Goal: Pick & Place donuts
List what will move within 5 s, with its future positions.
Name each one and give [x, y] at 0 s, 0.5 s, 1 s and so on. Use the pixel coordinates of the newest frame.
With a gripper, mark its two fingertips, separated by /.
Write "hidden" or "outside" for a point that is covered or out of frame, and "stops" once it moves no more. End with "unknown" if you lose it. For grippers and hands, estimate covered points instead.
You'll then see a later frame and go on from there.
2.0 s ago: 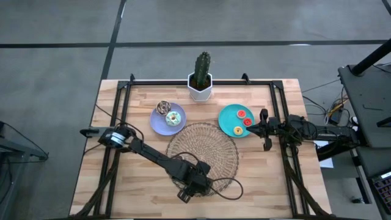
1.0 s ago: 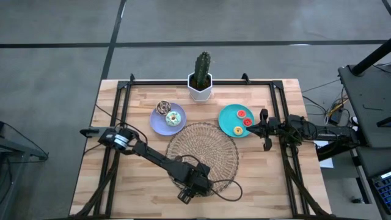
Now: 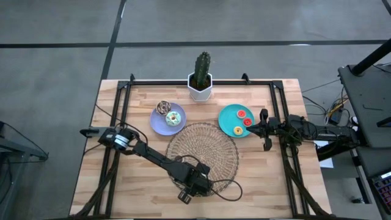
robot's left gripper: [201, 186]/[198, 191] [203, 185]/[200, 191] [203, 181]/[200, 186] [205, 169]/[201, 175] [204, 160]/[201, 165] [197, 148]/[195, 153] [187, 138]/[186, 144] [173, 130]/[173, 135] [162, 126]/[162, 132] [166, 118]/[166, 123] [165, 121]/[166, 126]

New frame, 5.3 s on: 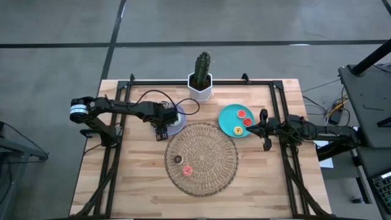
robot's left gripper: [165, 122]/[165, 127] [164, 124]/[165, 128] [164, 125]/[165, 130] [164, 125]/[165, 130] [164, 123]/[165, 130] [164, 122]/[166, 129] [167, 118]/[169, 126] [169, 116]/[171, 124] [177, 116]/[178, 124] [181, 123]/[181, 131] [181, 134]/[179, 142]

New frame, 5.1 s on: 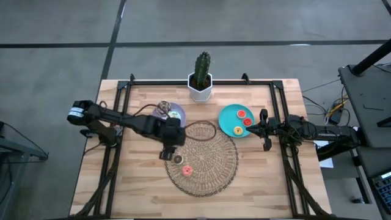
robot's left gripper: [180, 138]/[178, 146] [179, 150]/[175, 159] [179, 151]/[175, 159] [180, 151]/[176, 159] [180, 151]/[176, 160] [180, 155]/[174, 165] [181, 157]/[174, 166] [183, 155]/[177, 164] stops

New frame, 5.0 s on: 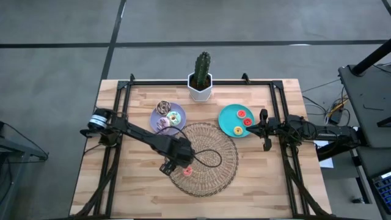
robot's left gripper: [184, 156]/[178, 165] [184, 156]/[178, 164] [182, 155]/[176, 164] [182, 156]/[177, 165] [183, 156]/[178, 165] [183, 157]/[178, 165] [183, 157]/[179, 164] [194, 150]/[190, 158] [203, 140]/[201, 148] [213, 129]/[211, 137] [216, 112]/[216, 120]

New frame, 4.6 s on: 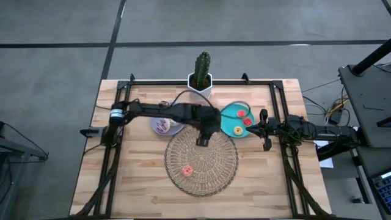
robot's left gripper: [214, 125]/[212, 133] [217, 111]/[217, 119] [222, 106]/[223, 113] [230, 104]/[230, 111] [232, 107]/[233, 114] [229, 110]/[229, 117] [227, 112]/[227, 118] stops

